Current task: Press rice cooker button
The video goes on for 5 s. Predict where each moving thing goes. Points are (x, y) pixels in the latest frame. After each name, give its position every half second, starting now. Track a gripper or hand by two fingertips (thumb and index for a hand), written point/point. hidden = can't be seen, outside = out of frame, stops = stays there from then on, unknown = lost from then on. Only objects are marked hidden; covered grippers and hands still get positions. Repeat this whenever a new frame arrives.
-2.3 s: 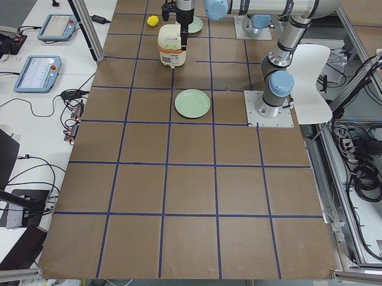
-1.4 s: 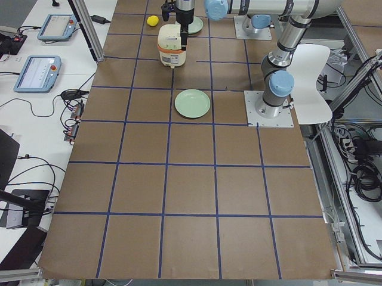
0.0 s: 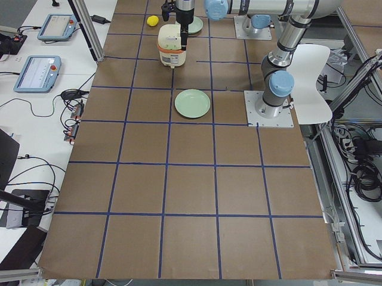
robot's right gripper: outside outside outside outside outside (180, 0)/(180, 0) (180, 8)/(180, 8) (177, 15)/(177, 15) (176, 18)/(176, 18) stops

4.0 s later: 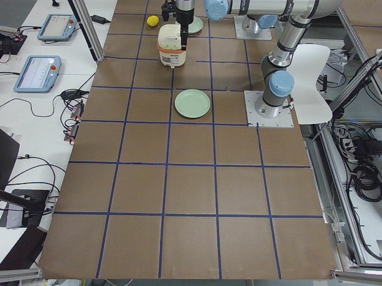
robot's right gripper: (176, 18)/(176, 18) (176, 18)/(176, 18) (176, 20)/(176, 20) (176, 24)/(176, 24) (176, 27)/(176, 27) (176, 29)/(176, 29) (175, 28)/(175, 28) (177, 23)/(177, 23) (181, 13)/(181, 13) outside outside

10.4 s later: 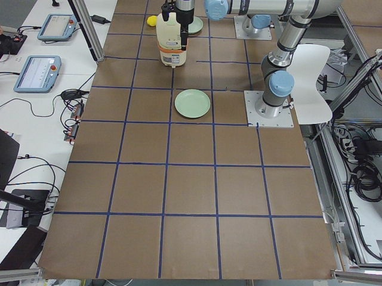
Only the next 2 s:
human hand: outside outside (7, 29)/(8, 33) (6, 32)/(7, 36) (4, 36)/(4, 40)

